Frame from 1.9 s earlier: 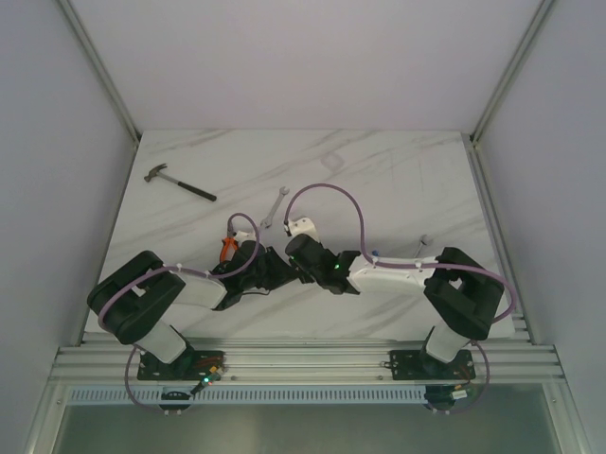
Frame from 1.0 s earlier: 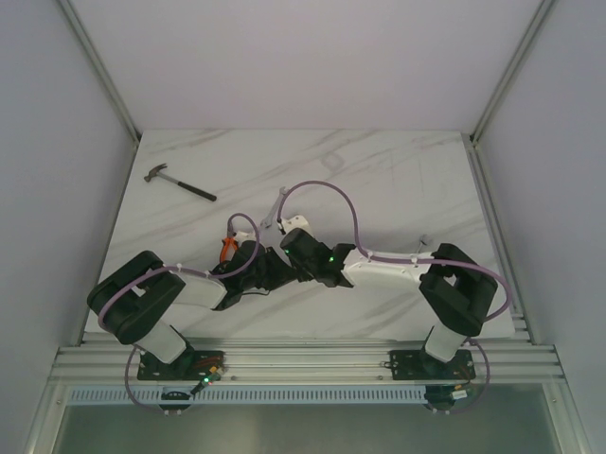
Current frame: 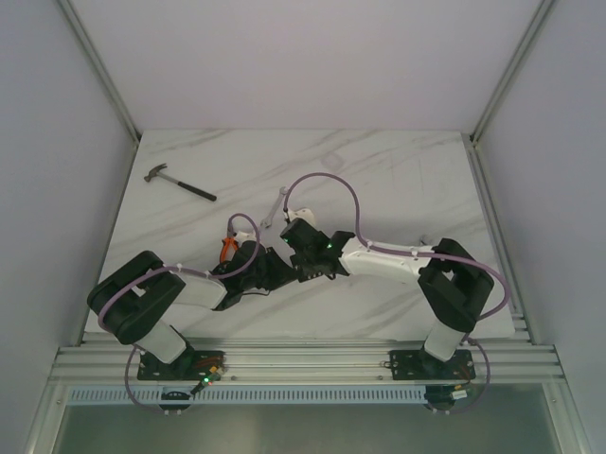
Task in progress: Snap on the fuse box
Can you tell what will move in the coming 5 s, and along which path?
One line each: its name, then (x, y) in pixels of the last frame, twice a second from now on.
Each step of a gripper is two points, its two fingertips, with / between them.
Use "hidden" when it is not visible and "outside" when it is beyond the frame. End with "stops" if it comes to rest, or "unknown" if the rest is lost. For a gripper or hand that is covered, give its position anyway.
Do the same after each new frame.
robot's left gripper: (296, 276)/(299, 274) (296, 276)/(299, 274) (296, 276)/(300, 274) (289, 271)/(293, 268) (282, 264)/(287, 260) (286, 264)/(291, 260) (290, 265)/(294, 262) (292, 266)/(296, 263) stops

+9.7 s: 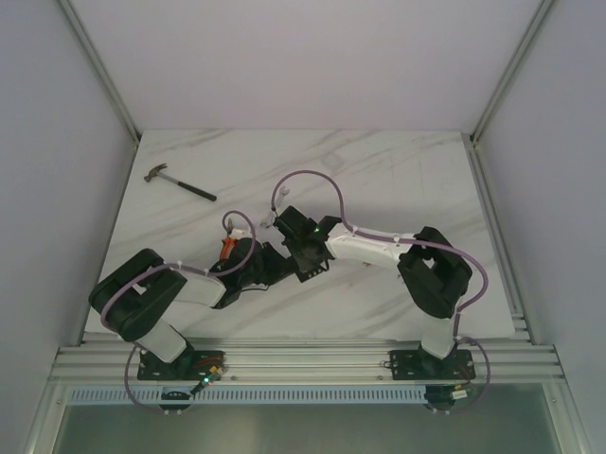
robot's left gripper: (294, 269)/(298, 267) (284, 265)/(294, 259) (270, 263)/(289, 254) stops
robot's right gripper: (305, 267)/(307, 267) (323, 259)/(337, 253) (359, 257)/(376, 257) (357, 260)/(368, 259) (352, 262)/(365, 260) (365, 259)/(380, 257) (366, 253)/(383, 252) (359, 253)/(372, 254) stops

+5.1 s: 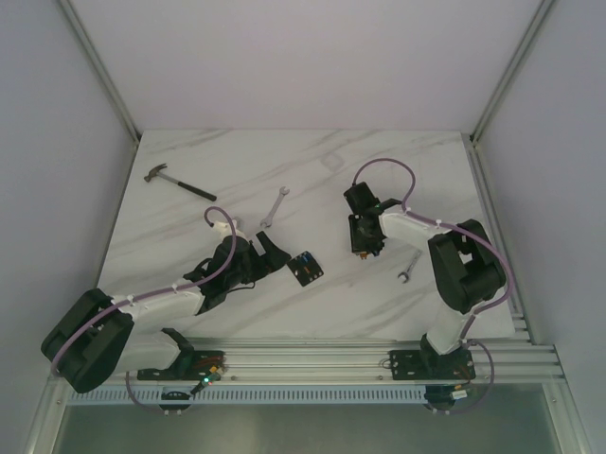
small orange fuse: (364, 255) (364, 257) hidden hidden hidden hidden hidden (309, 240) (317, 255) (318, 263) (317, 262)
robot's left gripper: (267, 266)/(289, 255) (267, 267)/(289, 256) (277, 262)/(298, 255) (296, 249)/(312, 249) (304, 244)/(312, 244) (309, 243)/(310, 243) (308, 241)/(308, 241) (307, 245)/(307, 245) (315, 257)/(315, 257) (316, 264)/(316, 264) (316, 266)/(316, 266)
robot's right gripper: (358, 253)/(368, 252) (360, 254)/(366, 253) (351, 246)/(357, 246) (319, 241)/(325, 242) (311, 240)/(317, 240) (309, 239)/(315, 239) (309, 238)/(320, 238) (318, 242)/(325, 233) (316, 265)/(317, 254) (317, 269)/(318, 262) (317, 266)/(317, 266)

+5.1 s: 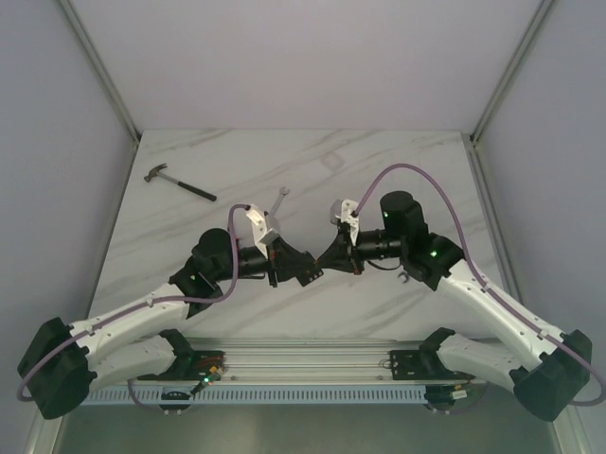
robot's left gripper: (314, 260)/(315, 263) (281, 265)/(294, 267) (284, 269)/(294, 266) (290, 273)/(295, 271) stops

